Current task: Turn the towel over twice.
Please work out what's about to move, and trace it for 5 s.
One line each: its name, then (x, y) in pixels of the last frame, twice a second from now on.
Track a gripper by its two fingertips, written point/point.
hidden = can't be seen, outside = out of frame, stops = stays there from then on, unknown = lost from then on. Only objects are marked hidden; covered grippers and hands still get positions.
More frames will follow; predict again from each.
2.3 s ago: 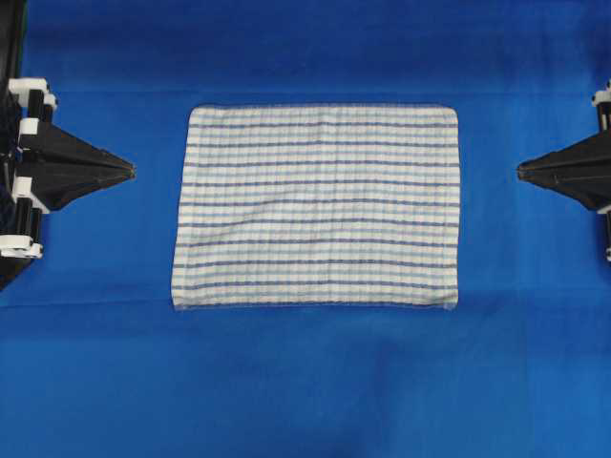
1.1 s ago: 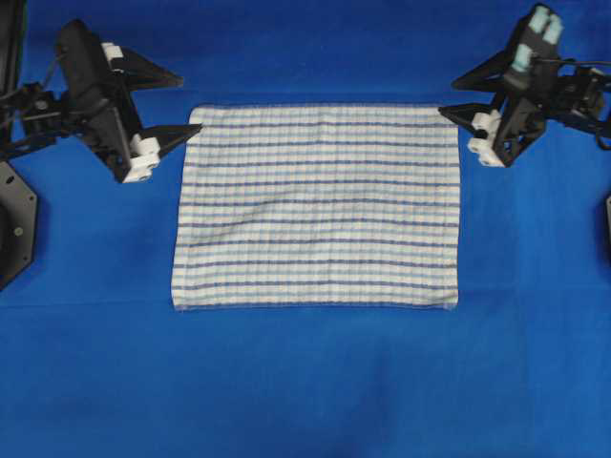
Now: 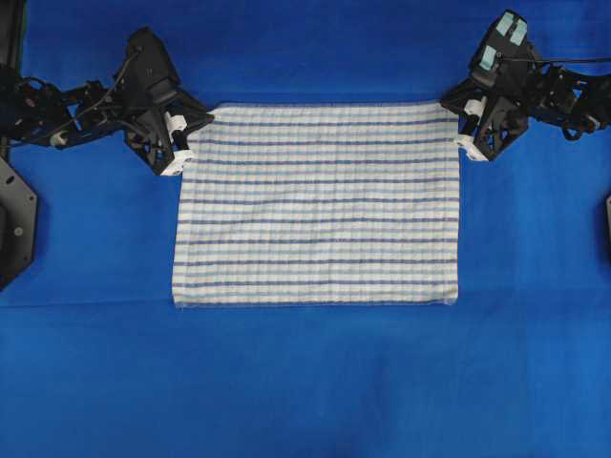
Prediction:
blue-striped white towel: (318, 205) (320, 171) (321, 101) (323, 53) (325, 19) (323, 47) (323, 123) (321, 174) (320, 195) (320, 203) (321, 207)
robot's left gripper: (206, 108)/(209, 112) (215, 69)/(218, 74) outside outside outside outside (189, 128)/(190, 135) (200, 258)/(199, 265) (206, 273)/(203, 286) (210, 257)/(198, 304) (211, 231)/(200, 283)
robot's right gripper: (446, 112)/(455, 97) (439, 76)/(449, 61) outside outside outside outside (472, 149)/(476, 126) (459, 262)/(458, 241) (452, 286)/(452, 266) (448, 316)/(448, 258) (447, 280)/(442, 219)

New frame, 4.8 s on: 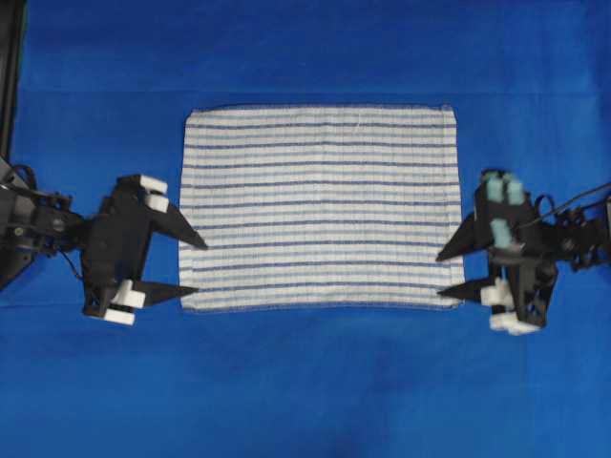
blue-striped white towel: (321, 207) (321, 207) (321, 207) (321, 207) (321, 207) (321, 206) (319, 179) (319, 131) (321, 64) (323, 17) (324, 35)
robot's left gripper: (212, 249)/(200, 298) (197, 196)/(188, 252) (191, 157)/(189, 212) (205, 108)/(215, 152) (208, 99)/(223, 137) (211, 115)/(213, 120) (211, 106)/(213, 110) (221, 20)/(223, 25) outside outside outside
robot's right gripper: (444, 306)/(441, 248) (463, 222)/(464, 156) (459, 179)/(469, 118) (440, 142)/(461, 96) (432, 138)/(454, 97) (438, 127)/(446, 111) (438, 121)/(447, 106) (450, 43)/(461, 28) outside outside outside

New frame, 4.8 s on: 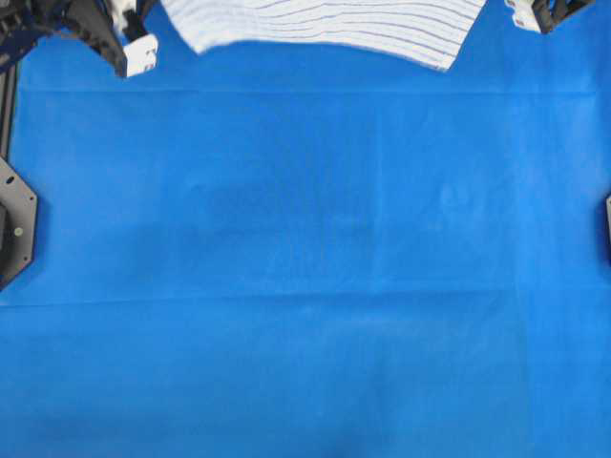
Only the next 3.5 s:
blue-striped white towel: (323, 8) (325, 70) (324, 126) (321, 169) (320, 185) (321, 195) (322, 200) (322, 200)
robot's left gripper: outside (198, 50)/(200, 55) (209, 178)/(209, 184) (207, 259)/(206, 264) (208, 271)/(207, 276) (210, 246)/(200, 301) (211, 233)/(200, 290) (174, 171)/(170, 232)
robot's right gripper: outside (466, 37)/(478, 15) (460, 183)/(467, 162) (453, 264)/(457, 244) (452, 273)/(455, 254) (447, 292)/(456, 236) (447, 260)/(458, 199) (505, 199)/(517, 129)

